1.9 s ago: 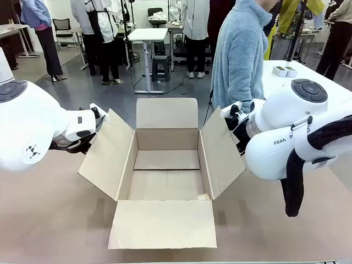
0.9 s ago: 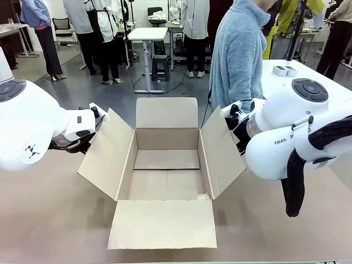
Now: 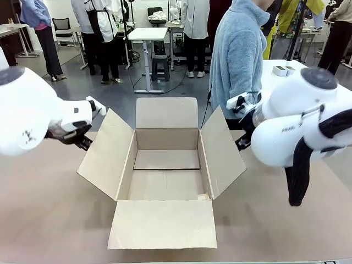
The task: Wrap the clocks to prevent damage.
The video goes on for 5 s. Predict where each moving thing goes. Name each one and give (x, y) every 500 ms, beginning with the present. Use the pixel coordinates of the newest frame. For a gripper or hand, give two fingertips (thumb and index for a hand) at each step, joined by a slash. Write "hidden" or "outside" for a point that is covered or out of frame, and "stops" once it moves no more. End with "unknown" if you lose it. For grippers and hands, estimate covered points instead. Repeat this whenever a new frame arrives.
small white clock: (280, 71) (280, 71) (280, 71) (280, 71) (280, 71) (280, 71) (283, 70) (300, 80) (301, 85) stops
hand on the right: outside outside outside outside outside (275, 72)/(282, 68) (278, 72)/(287, 66) (294, 83)/(304, 77) (299, 84)/(308, 83) (293, 74)/(303, 75) (288, 71)/(297, 69)
robot's left gripper: (101, 156)/(83, 145) (92, 109)/(74, 97) (91, 87)/(72, 72) (92, 89)/(73, 75) (92, 89)/(74, 75) (91, 80)/(89, 67) (59, 64)/(67, 56) (42, 58)/(47, 51) (51, 59)/(52, 58) (49, 59)/(49, 59) (50, 62)/(50, 62)
robot's right gripper: (250, 141)/(231, 152) (280, 93)/(257, 103) (294, 61)/(269, 75) (292, 64)/(267, 78) (292, 63)/(267, 77) (286, 58)/(266, 69) (282, 52)/(277, 57) (294, 63)/(286, 69) (294, 64)/(288, 68) (289, 68)/(286, 70) (287, 72)/(287, 72)

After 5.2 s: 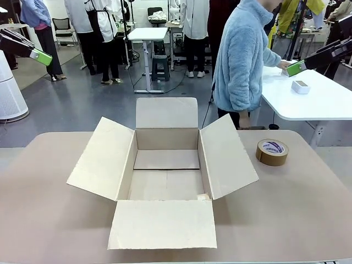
small white clock: (291, 71) (292, 71) (299, 70) (311, 74) (314, 84) hidden hidden hidden hidden hidden hidden
hand on the left: (251, 127)/(248, 131) (251, 126)/(248, 131) (255, 129)/(252, 134) (257, 130)/(255, 135) outside outside outside outside outside outside outside
robot's left gripper: (50, 62)/(50, 62) (66, 63)/(66, 63) (101, 96)/(101, 96) (104, 115)/(104, 115) (102, 141)/(102, 141) (96, 154)/(96, 154) (101, 170)/(101, 170) (96, 174)/(96, 174) stops
robot's right gripper: (288, 73)/(288, 73) (270, 72)/(270, 72) (232, 86)/(232, 86) (226, 120)/(226, 120) (226, 140)/(226, 140) (235, 152)/(235, 152) (243, 168)/(243, 168) stops

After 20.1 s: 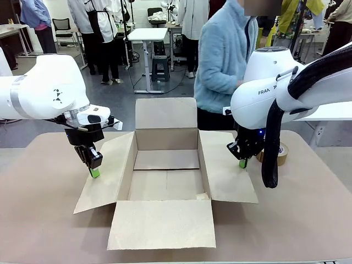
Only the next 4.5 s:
bubble wrap bundle: hidden (226, 93) (191, 87) (181, 70) (168, 74) (167, 126) (167, 168) stops
hand on the left: outside (217, 86)/(215, 96) (181, 80)/(176, 90) (163, 65)/(162, 78) (146, 66)/(145, 83) (151, 114)/(144, 131) (156, 152)/(142, 169) outside outside outside
hand on the right: outside (229, 81)/(234, 89) (203, 81)/(207, 89) (201, 71)/(200, 79) (192, 72)/(192, 83) (184, 115)/(190, 128) (179, 148)/(189, 164) outside outside outside
robot's left gripper: (96, 176)/(96, 176) (96, 176)/(96, 176) (96, 176)/(96, 176) (96, 176)/(96, 176) (96, 176)/(96, 176) (96, 176)/(96, 176) (96, 176)/(96, 176) (96, 176)/(96, 176) (91, 157)/(91, 157) (48, 142)/(48, 142)
robot's right gripper: (243, 166)/(242, 166) (243, 166)/(242, 166) (243, 166)/(242, 166) (243, 166)/(242, 166) (243, 166)/(242, 166) (243, 166)/(242, 166) (243, 166)/(242, 166) (243, 166)/(242, 166) (250, 156)/(250, 156) (296, 144)/(296, 144)

